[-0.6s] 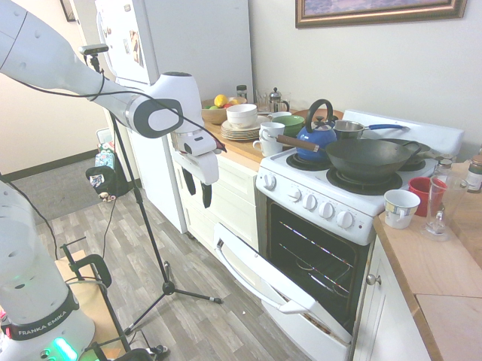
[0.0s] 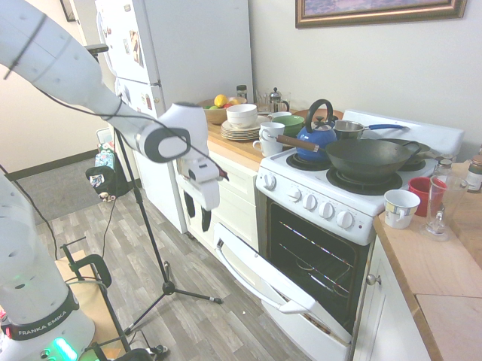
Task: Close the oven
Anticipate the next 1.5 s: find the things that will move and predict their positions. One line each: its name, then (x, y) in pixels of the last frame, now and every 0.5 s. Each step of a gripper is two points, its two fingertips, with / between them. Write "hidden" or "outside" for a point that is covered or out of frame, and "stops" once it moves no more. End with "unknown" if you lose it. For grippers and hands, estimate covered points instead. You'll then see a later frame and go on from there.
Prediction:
gripper: (207, 238)/(195, 225) (227, 275)/(214, 260) (238, 275)/(226, 262) (245, 271)/(233, 259)

